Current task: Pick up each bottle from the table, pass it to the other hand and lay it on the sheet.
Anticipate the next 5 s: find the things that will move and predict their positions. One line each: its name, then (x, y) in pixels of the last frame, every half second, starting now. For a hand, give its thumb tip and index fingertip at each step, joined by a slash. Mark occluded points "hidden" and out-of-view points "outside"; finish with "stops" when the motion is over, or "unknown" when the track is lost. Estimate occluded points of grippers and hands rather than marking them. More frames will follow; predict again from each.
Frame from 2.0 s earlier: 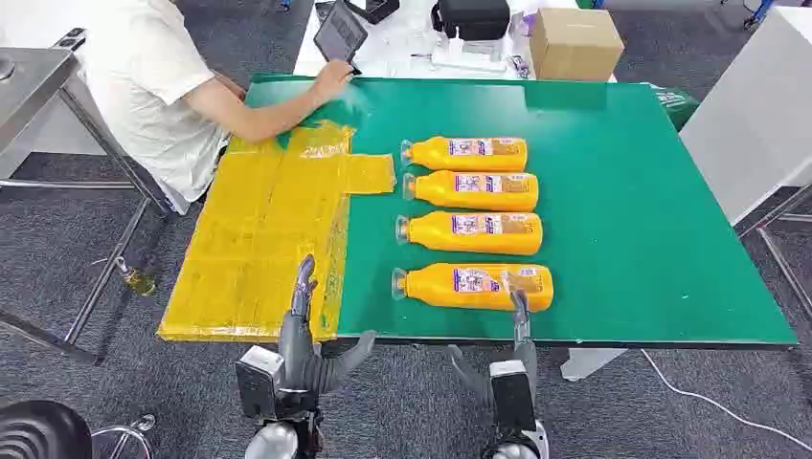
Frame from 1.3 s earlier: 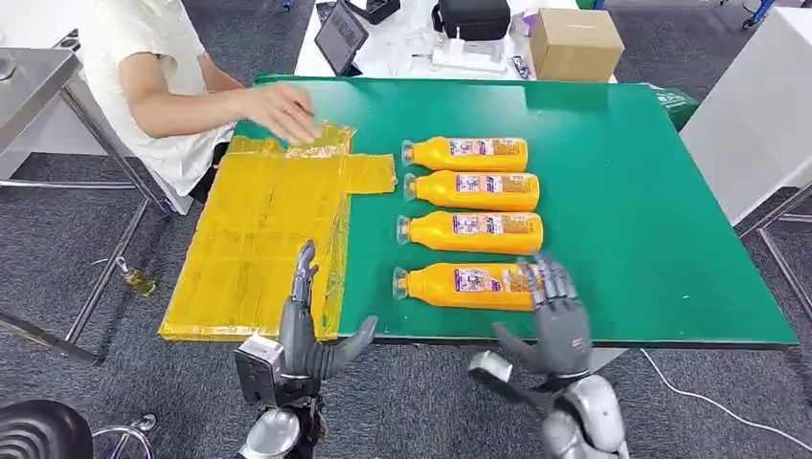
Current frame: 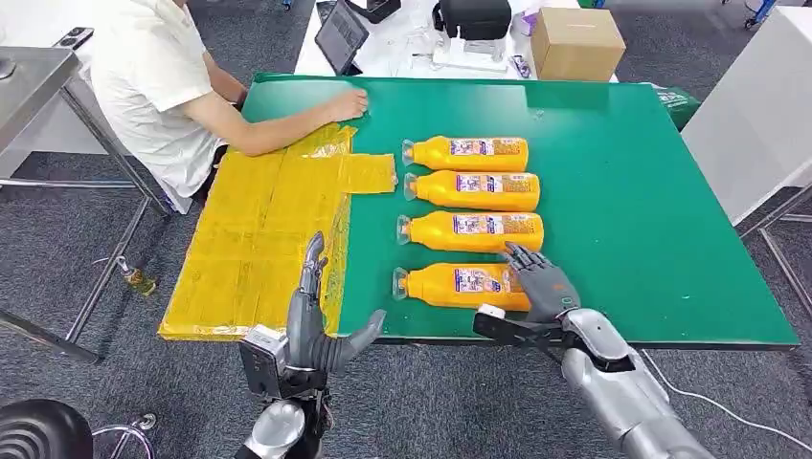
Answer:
orange detergent bottle: (475, 287) (482, 288) (486, 287) (464, 290) (471, 292) (446, 298) (402, 316) (371, 331) (364, 336) (358, 337) (354, 330)
left robot hand: (382, 312)/(320, 233) (384, 313)/(322, 233) (385, 313)/(323, 233) (375, 312)/(309, 237) (372, 329)/(307, 248) (381, 348)/(336, 262) (390, 357)/(363, 261) (389, 363)/(377, 268) (377, 366)/(378, 294) (364, 362)/(373, 300) (363, 353)/(363, 296)
right robot hand: (495, 316)/(504, 252) (510, 316)/(519, 263) (517, 317)/(525, 265) (503, 331)/(505, 278) (498, 347)/(510, 289) (463, 363)/(481, 300) (422, 381)/(439, 314) (395, 397)/(410, 322) (390, 410)/(401, 322) (390, 417)/(403, 333) (415, 394)/(423, 320)

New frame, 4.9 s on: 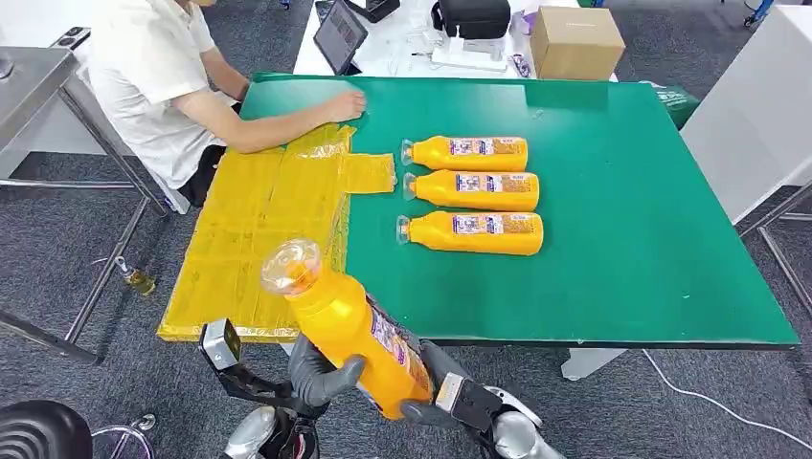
orange detergent bottle: (357, 336) (344, 307) (334, 282) (345, 284) (334, 293) (330, 285) (326, 277) (324, 274) (323, 274) (322, 274) (317, 235)
orange detergent bottle: (472, 232) (472, 232) (472, 232) (472, 232) (472, 232) (472, 232) (472, 232) (477, 243) (485, 262) (493, 280) (493, 282)
left robot hand: (362, 359)/(372, 299) (370, 328)/(327, 284) (358, 308)/(317, 256) (357, 313)/(340, 255) (351, 320)/(351, 262) (346, 314)/(350, 250) (340, 308)/(348, 237) (339, 300)/(330, 224) (341, 290)/(301, 210) (343, 281)/(271, 197) (351, 280)/(273, 192)
right robot hand: (402, 407)/(406, 336) (464, 342)/(491, 257) (733, 335)/(807, 312) (727, 331)/(804, 308) (667, 312)/(738, 254) (638, 307)/(695, 251) (608, 301)/(652, 249) (582, 304)/(619, 251) (557, 312)/(594, 254) (533, 320)/(570, 258) (527, 318)/(556, 257)
person's right hand: (357, 93)/(365, 100) (359, 91)/(368, 99) (355, 93)/(364, 100) (357, 93)/(365, 100) (357, 93)/(365, 100) (357, 94)/(366, 101) (358, 95)/(366, 102) (373, 130)/(384, 140) (398, 187)/(413, 203) (424, 245)/(442, 265) (412, 229)/(428, 248)

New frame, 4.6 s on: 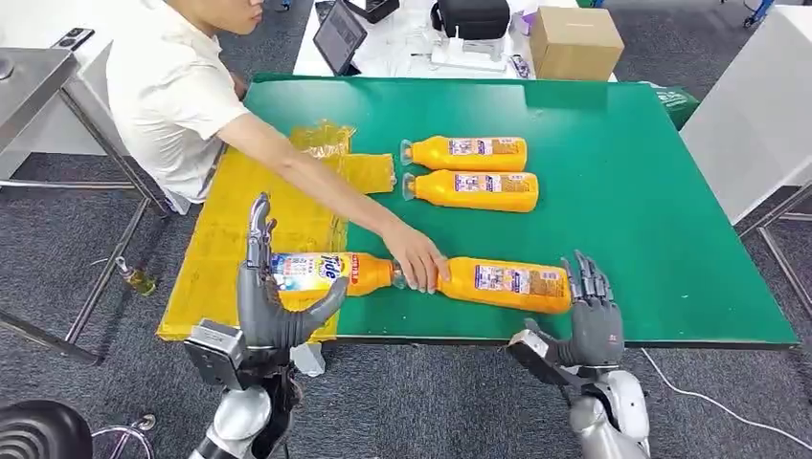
orange detergent bottle: (322, 274) (316, 225) (309, 177) (302, 128) stops
orange detergent bottle: (495, 284) (492, 282) (490, 280) (487, 278) (490, 265) (492, 252) (497, 237) (440, 250) (378, 271) (349, 280) (344, 283)
left robot hand: (344, 279)/(265, 194) (352, 280)/(275, 191) (361, 281)/(285, 189) (369, 282)/(294, 186) (359, 283)/(294, 200) (349, 284)/(294, 213) (344, 301)/(308, 235) (353, 303)/(320, 237) (368, 290)/(324, 236) (377, 295)/(345, 219) (376, 309)/(362, 238)
right robot hand: (528, 322)/(565, 259) (527, 317)/(554, 257) (525, 313)/(543, 255) (524, 308)/(532, 254) (523, 305)/(536, 252) (521, 302)/(540, 251) (510, 292)/(539, 245) (461, 304)/(486, 251) (407, 326)/(429, 266) (383, 336)/(403, 272) (378, 346)/(397, 268)
person's right hand: (429, 256)/(448, 278) (407, 223)/(423, 240) (386, 189)/(398, 202) (364, 156)/(373, 165) stops

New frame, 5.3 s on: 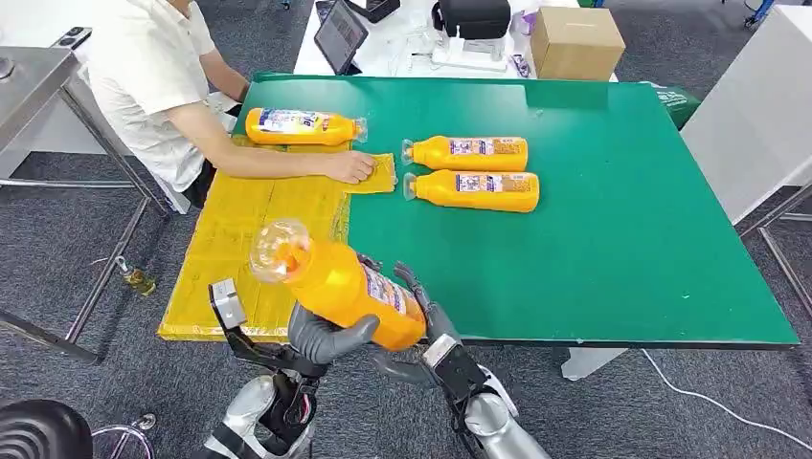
orange detergent bottle: (345, 289) (343, 294) (314, 274) (299, 259) (311, 256) (327, 251) (342, 246) (347, 240) (350, 235) (352, 229) (353, 227)
orange detergent bottle: (473, 190) (473, 190) (473, 190) (473, 190) (473, 190) (473, 190) (473, 190) (473, 190) (473, 190) (473, 190) (479, 214)
left robot hand: (376, 320)/(373, 261) (379, 322)/(366, 263) (355, 296)/(313, 249) (334, 281)/(282, 232) (332, 281)/(296, 227) (332, 278)/(315, 227) (332, 275)/(335, 227) (354, 288)/(355, 226) (382, 305)/(375, 225) (409, 322)/(394, 223) (420, 330)/(401, 223)
right robot hand: (378, 361)/(400, 265) (433, 325)/(469, 250) (558, 308)/(610, 248) (638, 309)/(698, 259) (625, 306)/(678, 259) (591, 299)/(633, 251) (556, 292)/(588, 243) (549, 293)/(580, 245) (549, 296)/(582, 249) (548, 299)/(583, 254) (535, 302)/(567, 252)
person's right hand: (365, 155)/(374, 164) (364, 155)/(372, 164) (364, 155)/(373, 164) (365, 155)/(374, 164) (365, 155)/(374, 164) (365, 155)/(374, 164) (364, 155)/(373, 164) (374, 153)/(383, 162) (387, 150)/(396, 161) (400, 148)/(409, 159) (407, 162)/(416, 177)

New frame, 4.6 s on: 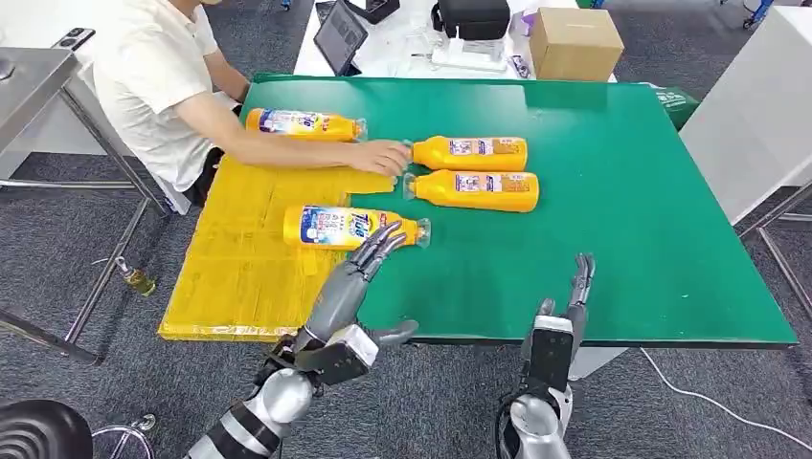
orange detergent bottle: (353, 228) (353, 227) (354, 226) (346, 217) (306, 175) (291, 158) stops
orange detergent bottle: (473, 190) (481, 221) (489, 251) (495, 275) (495, 275) (496, 271) (497, 268) (494, 269) (482, 267) (465, 261) (448, 256)
left robot hand: (415, 326)/(398, 223) (421, 331)/(401, 223) (427, 337)/(404, 222) (432, 341)/(407, 222) (434, 343)/(410, 223) (437, 346)/(412, 222) (439, 350)/(416, 225) (439, 347)/(414, 222) (428, 337)/(398, 222) (411, 323)/(377, 230) (393, 309)/(355, 237)
right robot hand: (548, 299)/(584, 255) (531, 302)/(562, 251) (515, 306)/(541, 248) (503, 308)/(524, 244) (511, 305)/(521, 241) (519, 301)/(530, 235) (523, 297)/(534, 240) (524, 299)/(532, 249) (512, 303)/(521, 252) (491, 306)/(503, 253) (471, 309)/(486, 254)
person's right hand: (402, 147)/(411, 158) (409, 166)/(417, 182) (415, 184)/(423, 206) (409, 193)/(417, 217) (355, 161)/(363, 181) (331, 184)/(338, 198) (331, 208)/(337, 219) stops

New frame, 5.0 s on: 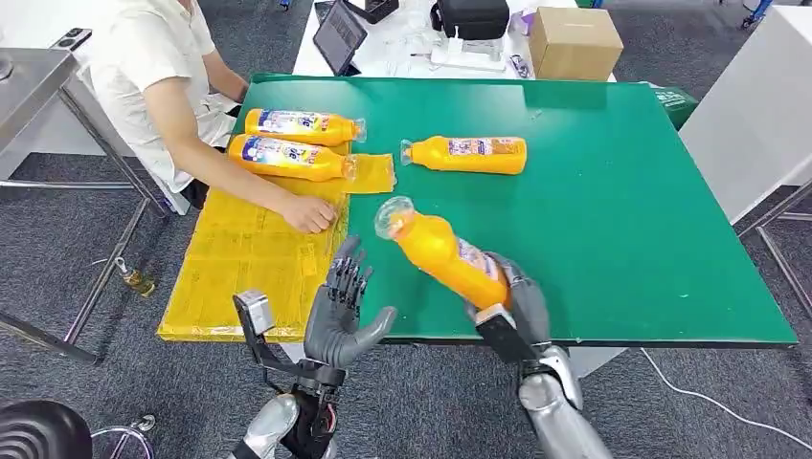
orange detergent bottle: (448, 256) (412, 265) (376, 274) (351, 274) (342, 261) (324, 255) (316, 257) (317, 260) (314, 263) (317, 269) (321, 273)
left robot hand: (393, 309)/(355, 237) (389, 306)/(363, 240) (385, 303)/(371, 243) (379, 295)/(364, 240) (373, 283)/(334, 230) (343, 280)/(324, 223) (326, 282)/(334, 226) (328, 282)/(341, 230) (326, 287)/(337, 234) (333, 300)/(344, 236) (346, 300)/(355, 232)
right robot hand: (471, 309)/(486, 254) (435, 325)/(456, 254) (399, 341)/(426, 254) (389, 342)/(423, 250) (420, 322)/(461, 241) (491, 300)/(534, 228) (531, 284)/(571, 219) (528, 280)/(566, 217) (521, 276)/(556, 217) (516, 275)/(548, 221) (513, 276)/(545, 225)
person's right hand: (330, 205)/(336, 216) (330, 205)/(336, 216) (330, 205)/(336, 216) (330, 206)/(337, 216) (332, 206)/(339, 218) (353, 165)/(362, 177) (386, 128)/(397, 136) (408, 131)/(419, 136) (414, 137)/(424, 142) stops

